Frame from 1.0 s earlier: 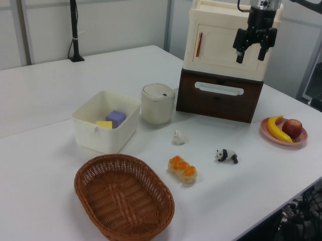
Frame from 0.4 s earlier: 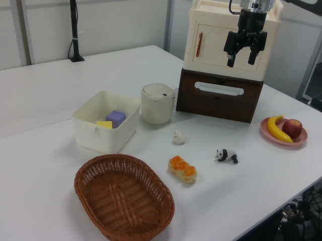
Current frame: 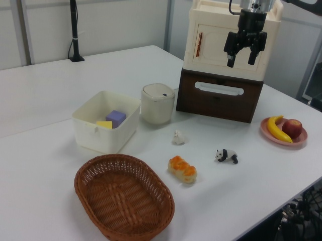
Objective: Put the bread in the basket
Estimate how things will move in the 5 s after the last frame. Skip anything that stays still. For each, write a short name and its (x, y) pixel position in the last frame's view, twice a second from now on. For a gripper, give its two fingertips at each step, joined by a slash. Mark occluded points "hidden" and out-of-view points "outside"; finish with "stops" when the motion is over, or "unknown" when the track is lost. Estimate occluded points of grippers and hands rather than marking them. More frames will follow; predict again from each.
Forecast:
toy bread with orange top: (182, 170) (182, 170) (182, 170) (182, 170) (182, 170) (182, 170) (182, 170) (181, 170) (175, 149) (153, 147) (142, 171)
gripper: (250, 64)/(230, 66) (243, 73)/(224, 76) (223, 94)/(202, 98) (214, 118)/(194, 124) (198, 142)/(180, 149) (191, 154)/(174, 162) (191, 161)/(173, 170) (183, 167)/(180, 169) (176, 148)/(174, 149) (154, 142)/(151, 144) (143, 166)/(140, 168)

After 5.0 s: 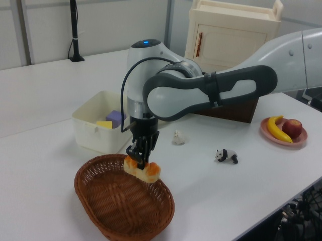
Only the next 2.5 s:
toy bread with orange top: (142, 169) (138, 194) (140, 192) (138, 194) stops
gripper: (143, 165)/(140, 167) (148, 158)/(132, 174) (149, 143)/(131, 157) (190, 94)/(170, 102) (220, 81)/(200, 87) (224, 78)/(204, 82)

